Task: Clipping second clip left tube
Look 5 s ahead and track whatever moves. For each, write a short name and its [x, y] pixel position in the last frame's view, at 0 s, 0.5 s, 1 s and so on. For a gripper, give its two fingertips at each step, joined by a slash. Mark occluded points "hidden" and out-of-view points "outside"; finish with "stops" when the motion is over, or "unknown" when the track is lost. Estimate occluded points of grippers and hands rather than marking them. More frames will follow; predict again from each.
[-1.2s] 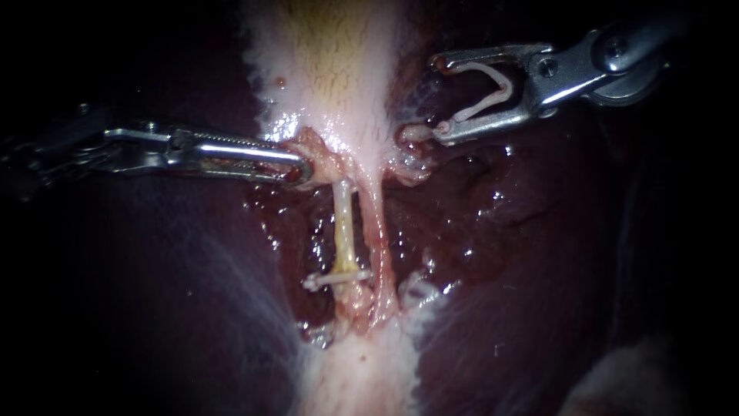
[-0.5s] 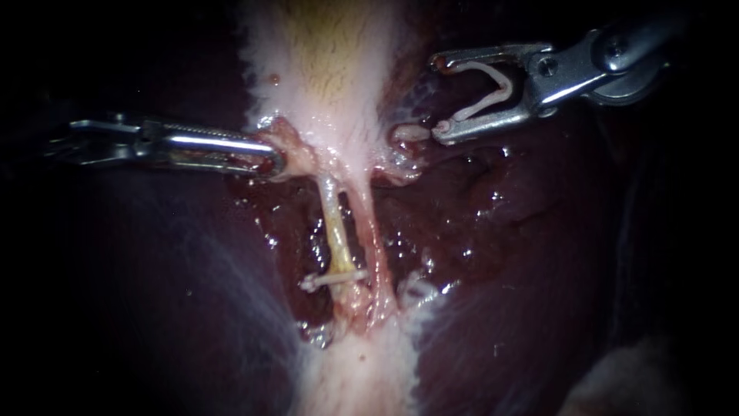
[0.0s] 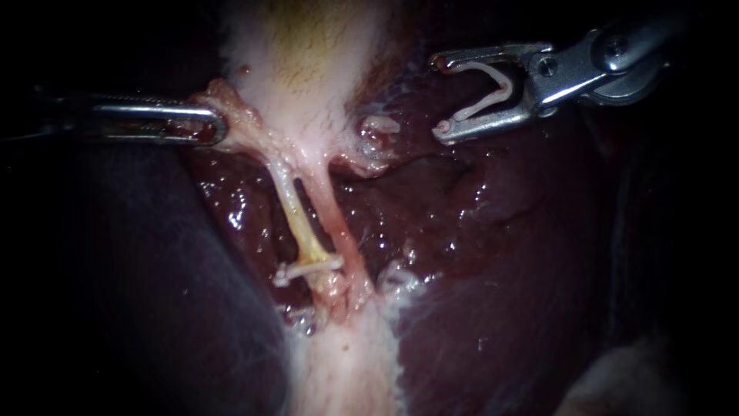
white surgical clip: [478, 94] [472, 110] [446, 146] [388, 211] [352, 251] [349, 253] [342, 252] [328, 255] [316, 261] [306, 279] [296, 304]
yellowish duct: [299, 224] [298, 224] [297, 224] [297, 224] [296, 224] [295, 223] [294, 222] [294, 224] [294, 226] [291, 233] [284, 244]
right gripper: [433, 61]/[436, 135] [427, 78]/[429, 152] [402, 115]/[403, 187] [352, 182]/[347, 252] [320, 225]/[313, 291] [316, 229]/[312, 292] [310, 229]/[308, 290] [296, 231]/[293, 293] [282, 238]/[279, 299] [269, 255]/[270, 317] [255, 280]/[262, 345]

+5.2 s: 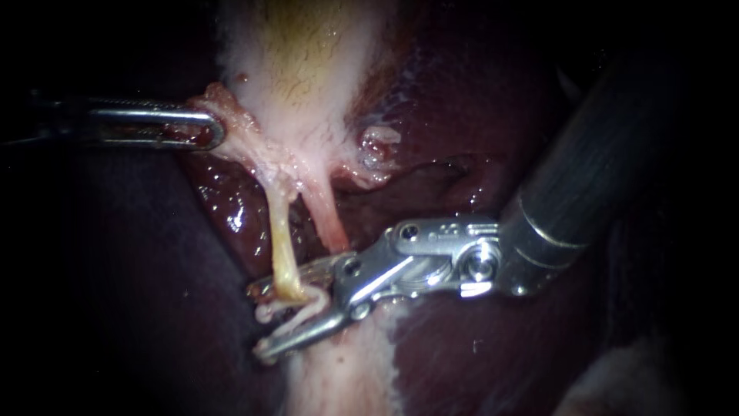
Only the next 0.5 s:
white surgical clip: [292, 314] [294, 296]
right gripper: [249, 290]/[259, 356] [252, 290]/[260, 321]

